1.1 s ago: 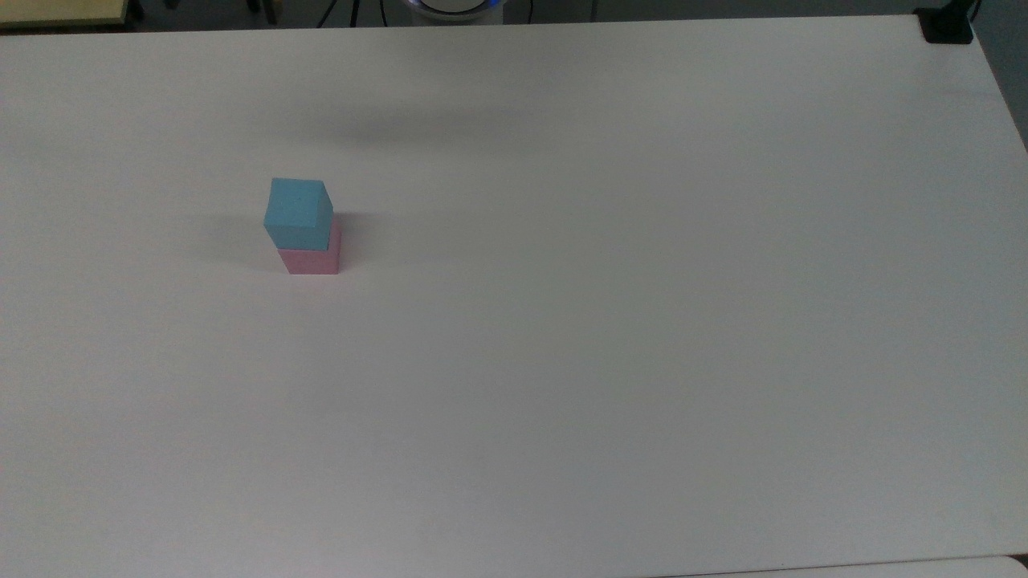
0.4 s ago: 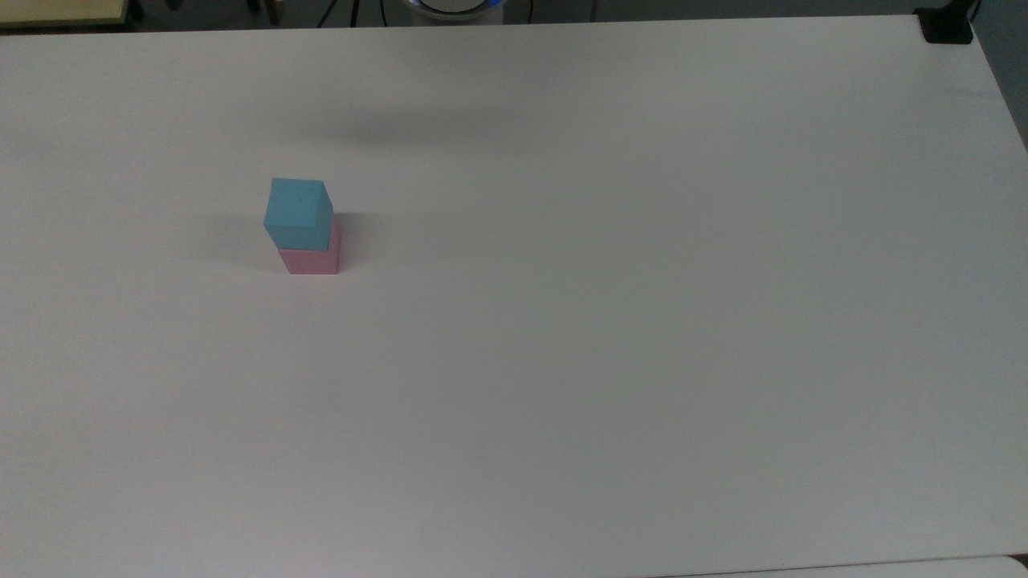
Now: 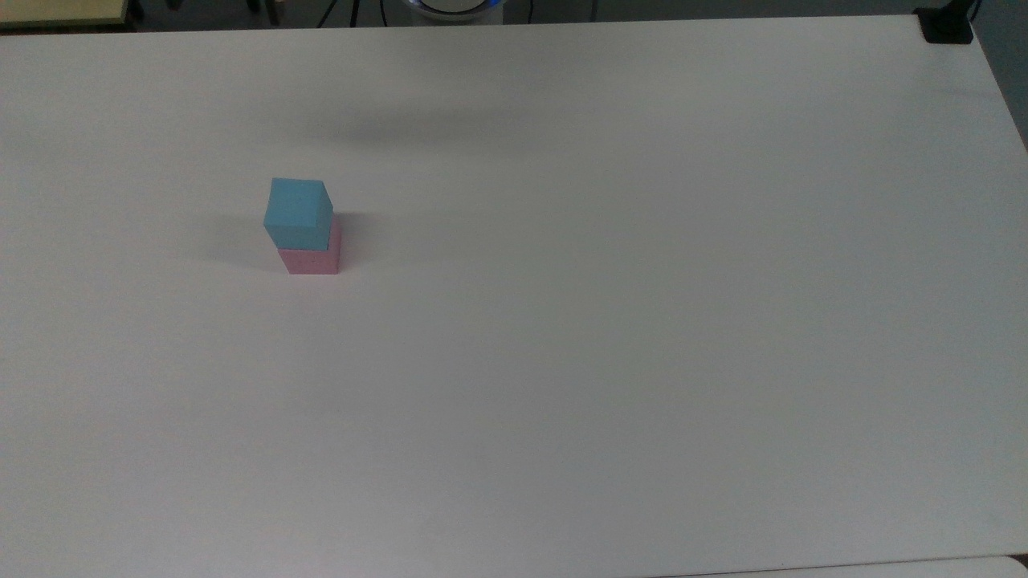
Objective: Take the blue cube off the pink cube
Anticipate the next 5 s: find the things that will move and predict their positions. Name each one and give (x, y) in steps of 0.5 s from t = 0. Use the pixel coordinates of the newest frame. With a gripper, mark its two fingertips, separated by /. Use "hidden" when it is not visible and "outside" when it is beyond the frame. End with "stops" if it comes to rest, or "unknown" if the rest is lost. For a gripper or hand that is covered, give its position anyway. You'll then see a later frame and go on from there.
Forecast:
blue cube: (299, 214) (299, 214) (299, 214) (299, 214) (299, 214) (298, 213) (227, 218) (156, 269) (156, 307) (160, 314) (161, 316)
black robot gripper: (174, 8)/(275, 22) (184, 2)/(284, 16) (208, 50)/(304, 41) (227, 159)/(315, 158) (260, 190)/(343, 193) (273, 199)/(339, 205) (201, 198)/(258, 213) (130, 246)/(189, 264) (127, 291)/(190, 299) (107, 289)/(187, 292) (113, 145)/(201, 159)

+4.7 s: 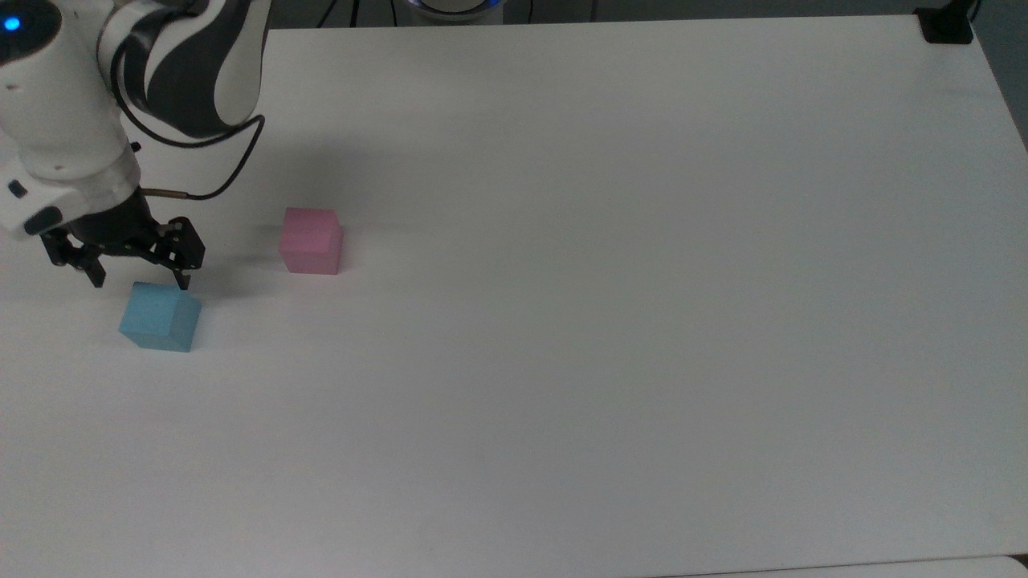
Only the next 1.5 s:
black robot gripper: (98, 286)/(183, 289) (121, 77)/(209, 96) outside (244, 11)/(344, 24)

